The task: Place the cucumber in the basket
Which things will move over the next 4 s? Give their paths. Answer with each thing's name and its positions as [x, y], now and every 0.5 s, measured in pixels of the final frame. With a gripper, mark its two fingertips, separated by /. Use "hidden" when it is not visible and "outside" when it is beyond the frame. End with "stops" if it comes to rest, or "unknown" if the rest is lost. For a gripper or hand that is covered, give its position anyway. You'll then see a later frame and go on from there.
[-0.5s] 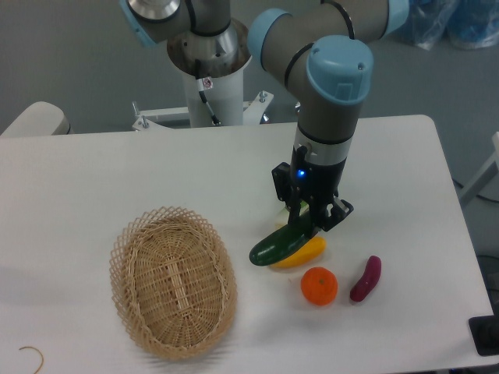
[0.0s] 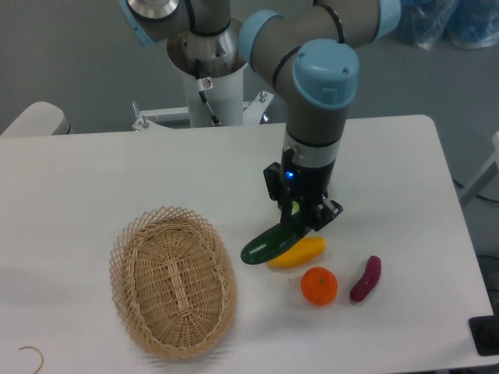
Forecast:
dark green cucumber: [274, 240] [230, 254] [186, 269] [183, 278] [180, 285] [178, 283] stops
gripper: [305, 234]/[293, 225] [252, 234]/[239, 226] [198, 246]/[183, 244] [197, 262]/[183, 263] [192, 270]/[178, 270] [189, 268]/[175, 268] [197, 270]/[155, 272] [230, 283]/[181, 284] [338, 235]/[290, 222]

